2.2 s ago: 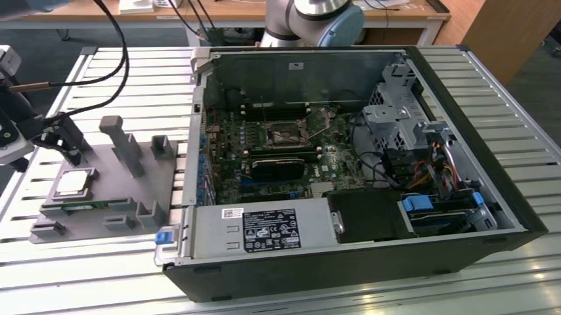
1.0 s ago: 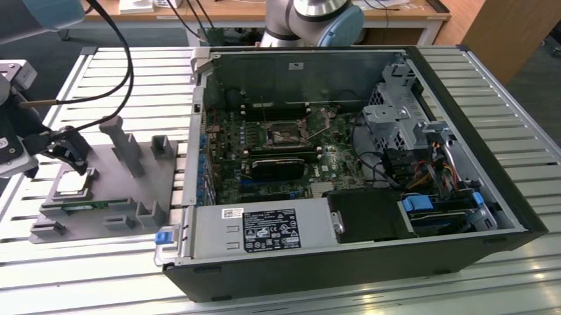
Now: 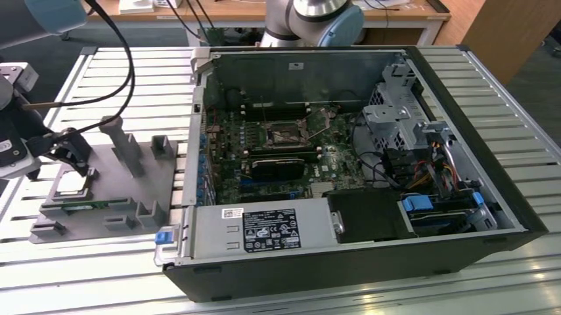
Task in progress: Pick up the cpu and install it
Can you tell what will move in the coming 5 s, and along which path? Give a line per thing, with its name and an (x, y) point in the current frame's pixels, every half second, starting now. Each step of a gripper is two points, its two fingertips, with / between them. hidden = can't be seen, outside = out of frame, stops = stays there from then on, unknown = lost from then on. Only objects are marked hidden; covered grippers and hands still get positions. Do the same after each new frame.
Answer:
gripper: (91, 193)/(48, 198) (93, 195)/(50, 199) (93, 195)/(50, 199) (94, 196)/(51, 199) (94, 196)/(52, 200) (95, 197)/(53, 200) (96, 197)/(54, 201) (96, 198)/(56, 202) (95, 199)/(58, 202) (96, 200)/(59, 203) (94, 201)/(64, 204)

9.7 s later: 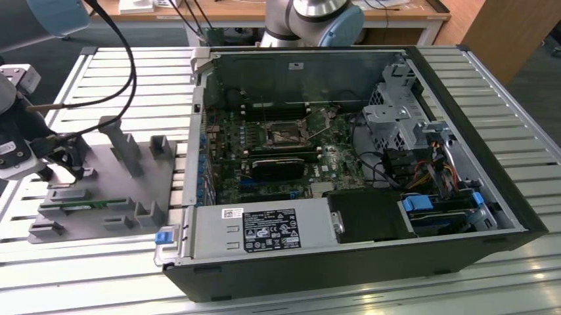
silver square CPU: (63, 175) (62, 174) (61, 173) (60, 172) (59, 171) (59, 171) (58, 170) (57, 169) (55, 167) (52, 163) (49, 160)
gripper: (87, 196)/(61, 199) (86, 196)/(61, 198) (86, 195)/(60, 198) (85, 194)/(59, 197) (84, 194)/(58, 196) (84, 193)/(58, 196) (83, 193)/(57, 195) (83, 192)/(56, 194) (82, 191)/(56, 194) (80, 189)/(53, 191) (76, 183)/(48, 186)

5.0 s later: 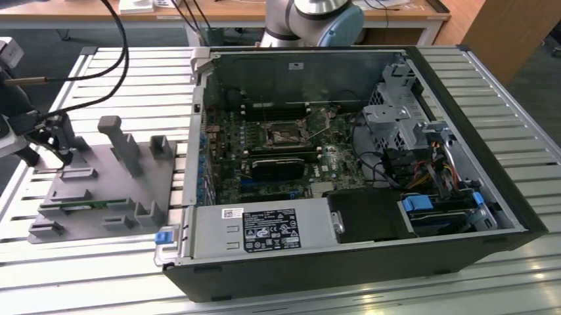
silver square CPU: (49, 160) (41, 151) (32, 142) (23, 132) (14, 119) (5, 107) (1, 94) (0, 85) (0, 78) stops
gripper: (76, 183)/(48, 186) (69, 176)/(40, 178) (61, 168)/(32, 170) (54, 159)/(23, 162) (45, 149)/(13, 151) (36, 138)/(3, 141) (26, 127)/outside (16, 115)/outside (17, 113)/outside (23, 112)/outside (31, 111)/outside

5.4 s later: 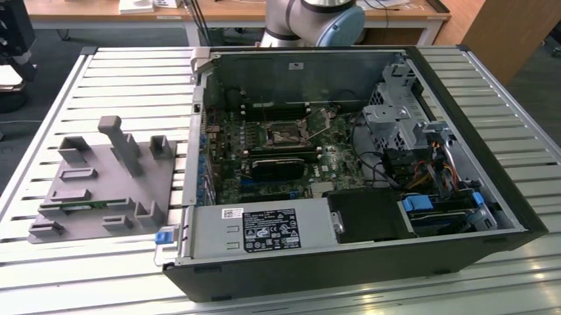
silver square CPU: (6, 77) (18, 77) (32, 76) (48, 75) (63, 75) (77, 74) (92, 73) (105, 72) (117, 72) (130, 72) (142, 71)
gripper: (39, 111)/(3, 113) (50, 110)/(14, 112) (64, 109)/(28, 111) (78, 108)/(43, 110) (92, 106)/(58, 109) (106, 105)/(72, 107) (119, 104)/(85, 106) (128, 103)/(94, 105) (136, 102)/(102, 105) (148, 101)/(114, 103) (163, 99)/(130, 101)

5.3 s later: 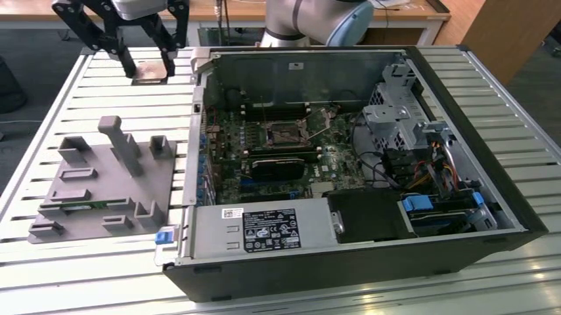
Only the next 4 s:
silver square CPU: (150, 71) (166, 70) (182, 70) (198, 69) (214, 68) (222, 65) (230, 62) (238, 60) (249, 58)
gripper: (172, 98)/(139, 101) (187, 97)/(155, 100) (203, 97)/(172, 99) (219, 95)/(188, 97) (231, 92)/(200, 94) (238, 88)/(208, 90) (245, 84)/(215, 86) (252, 80)/(223, 82) (261, 78)/(233, 80)

